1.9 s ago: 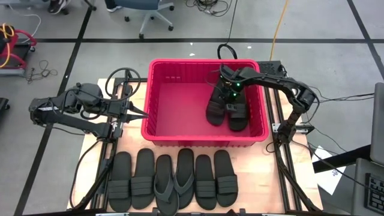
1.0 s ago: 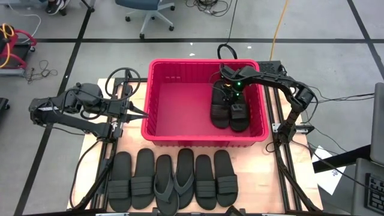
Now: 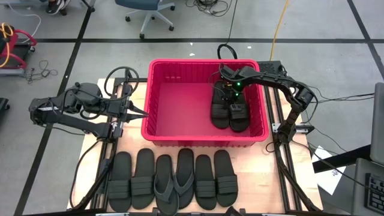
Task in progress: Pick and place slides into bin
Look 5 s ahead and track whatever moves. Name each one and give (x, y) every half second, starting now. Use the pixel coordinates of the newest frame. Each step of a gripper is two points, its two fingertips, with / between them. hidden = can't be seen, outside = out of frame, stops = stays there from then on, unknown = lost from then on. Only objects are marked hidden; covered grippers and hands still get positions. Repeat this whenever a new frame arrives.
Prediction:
robot's left gripper: (149, 115)/(149, 117) (149, 115)/(149, 117) (151, 107)/(150, 108) (150, 110)/(150, 112) (150, 110)/(150, 111) (154, 124)/(154, 125) (136, 160)/(136, 161) (137, 168)/(137, 170) (139, 172)/(137, 177) (137, 173)/(136, 178) (138, 175)/(137, 181)
robot's right gripper: (224, 110)/(223, 108) (223, 110)/(222, 106) (221, 109)/(220, 102) (227, 100)/(228, 92) (236, 115)/(235, 107) (244, 132)/(240, 124) (245, 135)/(241, 127) (249, 139)/(243, 132) stops

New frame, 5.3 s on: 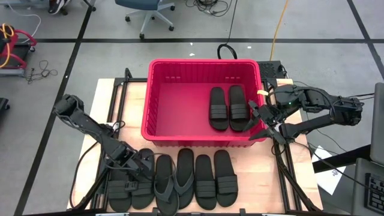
large black slide sandal: (143, 179) (142, 182) (142, 182) (142, 183) (139, 184) (137, 181) (147, 149) (151, 108) (163, 89) (182, 90) (189, 95)
robot's left gripper: (138, 178)/(138, 183) (140, 184)/(139, 188) (139, 187)/(139, 187) (140, 188)/(140, 188) (136, 188)/(136, 188) (133, 182)/(133, 182) (142, 154)/(142, 154) (149, 115)/(149, 115) (169, 99)/(169, 99) (182, 100)/(182, 100) (186, 103)/(186, 103)
robot's right gripper: (249, 139)/(244, 132) (249, 139)/(244, 132) (249, 139)/(244, 132) (249, 139)/(244, 132) (249, 139)/(244, 132) (249, 139)/(244, 132) (247, 137)/(243, 130) (244, 133)/(241, 125) stops

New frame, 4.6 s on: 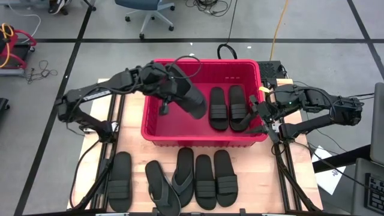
large black slide sandal: (185, 91) (190, 97) (192, 100) (195, 104) (195, 105) (195, 106) stops
robot's left gripper: (183, 100)/(183, 100) (187, 104)/(187, 104) (190, 107)/(190, 107) (190, 109)/(190, 109) (192, 110)/(192, 110) (192, 107)/(192, 108) (194, 105)/(193, 108) (186, 103)/(186, 107) (158, 123)/(159, 128) (139, 152)/(139, 157) (125, 174)/(126, 180)

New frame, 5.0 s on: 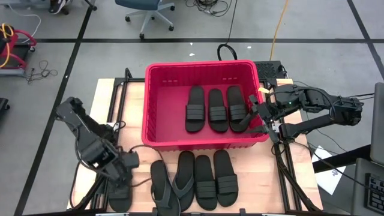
large black slide sandal: (120, 182) (120, 182) (121, 182) (122, 182) (122, 181) (120, 181) (122, 182) (139, 136) (150, 101) (161, 92) (158, 84)
robot's left gripper: (125, 174)/(126, 180) (123, 183)/(124, 189) (122, 178)/(123, 183) (123, 185)/(123, 190) (124, 191)/(124, 195) (124, 194)/(124, 194) (127, 192)/(127, 192) (143, 143)/(143, 143) (157, 114)/(157, 114) (167, 108)/(167, 108) (164, 99)/(164, 99)

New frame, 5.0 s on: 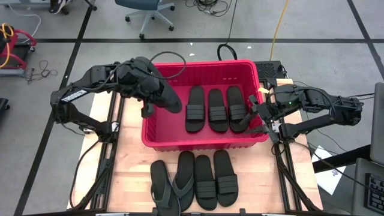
large black slide sandal: (158, 85) (155, 81) (170, 91) (172, 95) (171, 98) (173, 99) (173, 99) (173, 99) stops
robot's left gripper: (164, 100)/(164, 100) (160, 96)/(160, 96) (174, 107)/(174, 107) (177, 108)/(177, 108) (177, 114)/(177, 114) (177, 112)/(177, 112) (178, 114)/(178, 114) (178, 113)/(178, 113) (176, 114)/(176, 114) (177, 112)/(177, 113) (175, 108)/(176, 111)

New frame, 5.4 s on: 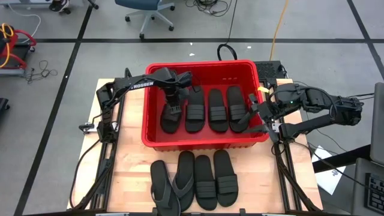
robot's left gripper: (174, 105)/(175, 110) (171, 98)/(172, 103) (170, 120)/(171, 126) (170, 141)/(171, 148) (167, 149)/(168, 157) stops
robot's right gripper: (243, 132)/(239, 124) (243, 132)/(240, 124) (247, 142)/(242, 134) (258, 166)/(251, 159) (259, 187)/(252, 181) (257, 188)/(252, 183) (252, 184)/(248, 178) (253, 181)/(250, 175) (250, 178)/(247, 172) (245, 177)/(242, 172) (241, 176)/(238, 170)

